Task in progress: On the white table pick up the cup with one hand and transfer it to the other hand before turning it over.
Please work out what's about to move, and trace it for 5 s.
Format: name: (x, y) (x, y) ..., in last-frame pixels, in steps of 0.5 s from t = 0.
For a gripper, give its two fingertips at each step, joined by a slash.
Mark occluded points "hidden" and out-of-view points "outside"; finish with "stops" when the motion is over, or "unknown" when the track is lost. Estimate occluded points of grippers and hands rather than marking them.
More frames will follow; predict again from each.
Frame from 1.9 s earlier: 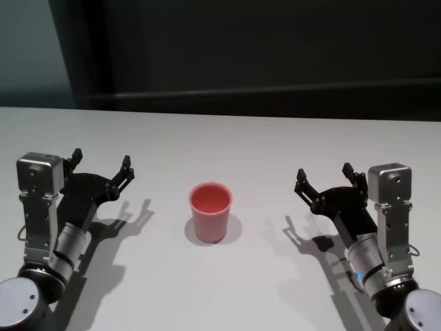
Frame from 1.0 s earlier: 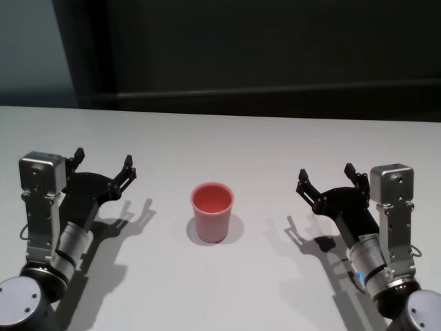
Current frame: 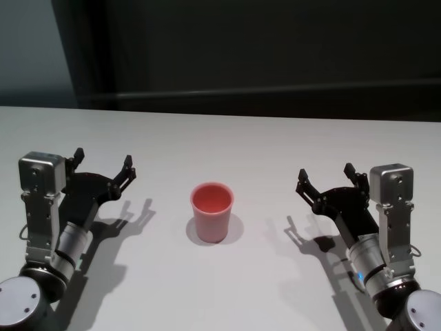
robot's left gripper: (81, 151)/(125, 158) (81, 151)/(125, 158) (81, 151)/(125, 158) (81, 151)/(125, 158) (81, 151)/(125, 158) (84, 149)/(128, 157) (92, 138)/(135, 151) (104, 126)/(144, 149) (119, 119)/(151, 156) (143, 122)/(160, 170) (162, 131)/(165, 182)

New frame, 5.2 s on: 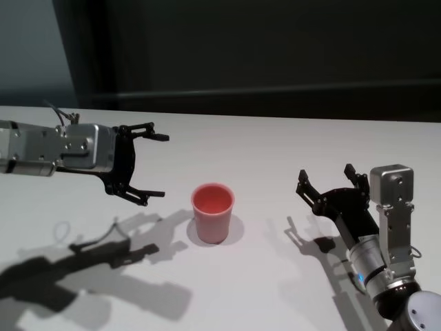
robot's left gripper: (169, 139)/(165, 189) (183, 158)/(166, 207) (196, 167)/(172, 213) (204, 177)/(175, 219) (205, 183)/(173, 223) (204, 187)/(170, 224) (207, 186)/(172, 221) (215, 188)/(180, 221) (221, 192)/(185, 224) (221, 197)/(185, 228) (217, 202)/(181, 231)

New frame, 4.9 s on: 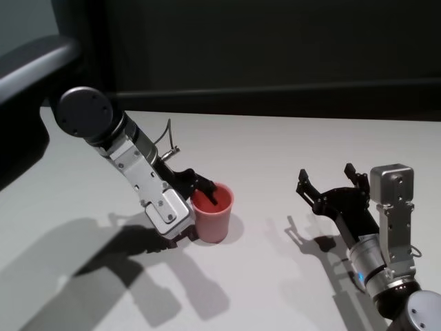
pink plastic cup: (211, 212) (211, 212) (211, 212) (211, 212) (205, 208) (214, 204) (220, 184) (220, 144) (220, 105) (227, 96) (235, 107)
robot's left gripper: (218, 201)/(182, 230) (215, 203)/(180, 232) (213, 207)/(183, 232) (207, 212)/(189, 227) (203, 215)/(196, 221) (207, 216)/(204, 219) (214, 194)/(213, 197) (214, 146)/(214, 150) (218, 112)/(219, 116) (227, 109)/(228, 112) (234, 120)/(235, 123)

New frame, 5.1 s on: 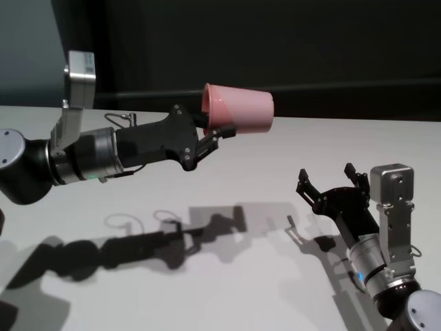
pink plastic cup: (237, 110) (239, 104) (236, 99) (236, 92) stops
robot's left gripper: (235, 121)/(236, 125) (236, 120)/(237, 123) (235, 113)/(236, 116) (235, 107)/(235, 110) stops
robot's right gripper: (303, 170)/(346, 165) (303, 170)/(346, 165) (303, 170)/(346, 165) (303, 170)/(346, 165) (303, 170)/(346, 165) (303, 170)/(346, 165) (303, 170)/(346, 165) (303, 170)/(346, 165) (312, 168)/(355, 167) (340, 162)/(379, 168) (359, 154)/(390, 169)

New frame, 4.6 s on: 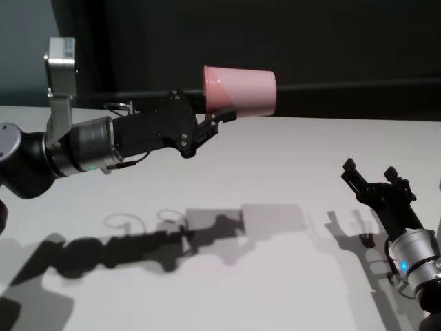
robot's right gripper: (346, 160)/(384, 169) (360, 152)/(389, 169) (352, 144)/(375, 164) (339, 139)/(359, 160) (334, 133)/(350, 155) (330, 126)/(340, 150) (324, 118)/(329, 141) (321, 108)/(320, 132) (314, 99)/(307, 124) (306, 93)/(297, 119) (304, 90)/(294, 117)

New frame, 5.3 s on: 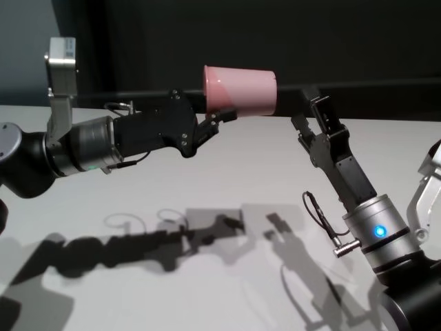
robot's right gripper: (305, 88)/(295, 115) (298, 85)/(288, 112) (284, 80)/(273, 108) (273, 76)/(263, 104) (266, 72)/(257, 101) (263, 70)/(254, 99) (263, 70)/(253, 98) (262, 71)/(254, 97) stops

